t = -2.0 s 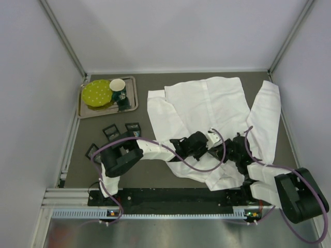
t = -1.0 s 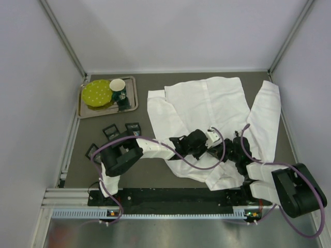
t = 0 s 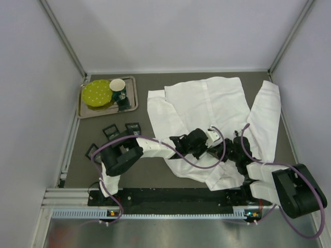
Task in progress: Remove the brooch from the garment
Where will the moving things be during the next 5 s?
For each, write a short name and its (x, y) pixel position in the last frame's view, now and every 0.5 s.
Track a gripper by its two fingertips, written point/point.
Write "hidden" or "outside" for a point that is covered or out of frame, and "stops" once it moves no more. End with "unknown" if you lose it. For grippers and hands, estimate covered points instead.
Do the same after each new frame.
robot's right gripper: (207, 150)/(207, 150) (207, 150)/(207, 150) (206, 149)/(206, 149) (207, 150)/(207, 150) (207, 150)/(208, 151) (209, 143)/(211, 145) (207, 147)/(209, 149) (206, 146)/(208, 149) stops

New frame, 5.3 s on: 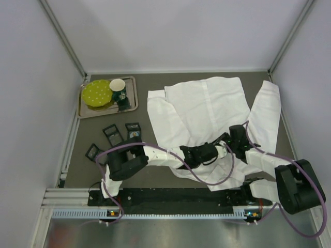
small silver brooch: hidden hidden hidden (202, 151) (200, 150) (196, 147) (197, 144) (200, 141) hidden hidden hidden
robot's left gripper: (200, 151)/(200, 151) (200, 151)/(200, 151) (200, 151)/(202, 155) (192, 144)/(198, 151) (193, 144)/(197, 146) (187, 145)/(190, 146) (184, 138)/(192, 143) (192, 130)/(195, 138) (198, 130)/(200, 140) (200, 135)/(200, 141) (201, 131)/(202, 135)
robot's right gripper: (204, 148)/(205, 149) (204, 149)/(204, 149) (205, 151)/(205, 151) (206, 153)/(206, 153) (205, 150)/(205, 150) (201, 146)/(201, 146) (202, 144)/(202, 144) (204, 140)/(204, 140) (203, 133)/(203, 133) stops

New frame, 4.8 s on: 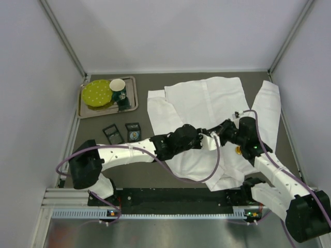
small silver brooch: hidden hidden (201, 131) (191, 134) (188, 134) (188, 133) (189, 132) (190, 132) (190, 132) (189, 134) (189, 137)
robot's left gripper: (200, 131)/(201, 136) (201, 131)/(201, 133) (198, 136)/(198, 136) (189, 135)/(189, 135) (186, 132)/(186, 132) (186, 132)/(186, 132) (188, 130)/(188, 130) (189, 129)/(189, 129) (188, 130)/(188, 130) (188, 132)/(188, 132) (188, 135)/(188, 135)
robot's right gripper: (202, 132)/(202, 132) (203, 131)/(203, 131) (204, 130)/(206, 133) (202, 132)/(208, 134) (194, 146)/(197, 145) (194, 141)/(195, 140) (190, 144)/(190, 142) (187, 145)/(186, 143) (188, 143)/(187, 141) (187, 139)/(186, 138) (185, 135)/(185, 134)

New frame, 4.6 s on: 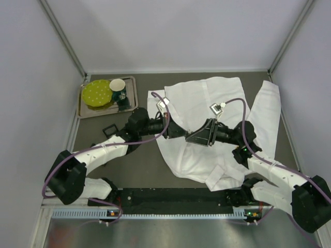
robot's right gripper: (186, 139)/(186, 138) (186, 135)/(185, 133) (193, 130)/(196, 129) (192, 140)/(194, 139) (192, 139)/(193, 138) (192, 137)/(192, 137) (191, 137)/(191, 137) (190, 138)/(190, 138) (190, 138)/(190, 138) (190, 138)/(191, 138) (191, 135)/(191, 135)

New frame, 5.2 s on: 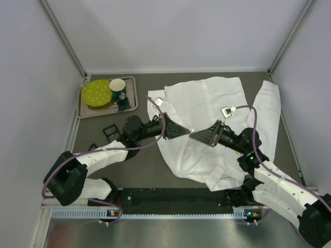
small silver brooch: (192, 132) (192, 132) (191, 132) (190, 133) (183, 131) (174, 131) hidden (169, 133) stops
robot's left gripper: (190, 131)/(190, 131) (189, 131)/(189, 131) (190, 131)/(190, 131) (189, 132)/(189, 132) (182, 130)/(182, 130) (172, 131)/(172, 131) (168, 133)/(168, 133) (169, 135)/(169, 135) (170, 135)/(170, 135) (171, 137)/(171, 137) (170, 134)/(174, 148)
robot's right gripper: (191, 134)/(191, 134) (190, 134)/(190, 134) (190, 134)/(191, 134) (192, 134)/(193, 134) (190, 135)/(195, 134) (181, 125)/(185, 128) (176, 129)/(178, 133) (171, 131)/(173, 133) stops

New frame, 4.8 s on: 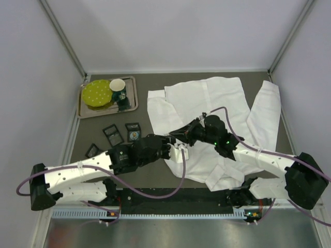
small silver brooch: (169, 135) (172, 129) (177, 126) (174, 125) (171, 124) (170, 123) (169, 123) (165, 123) (147, 123) (128, 124) (118, 129)
robot's left gripper: (171, 136)/(173, 144) (164, 132)/(174, 143) (162, 124)/(167, 123) (166, 124)/(168, 122) (167, 123)/(168, 121) (167, 125)/(167, 123) (167, 125)/(167, 124) (164, 125)/(164, 125) (146, 125)/(146, 125) (128, 125)/(128, 125) (116, 130)/(116, 130)
robot's right gripper: (171, 133)/(171, 133) (175, 126)/(175, 126) (181, 122)/(181, 122) (177, 120)/(177, 120) (173, 120)/(173, 120) (172, 120)/(172, 120) (170, 120)/(170, 120) (168, 120)/(169, 122) (183, 115)/(188, 119) (186, 118)/(192, 122) (188, 119)/(194, 123)

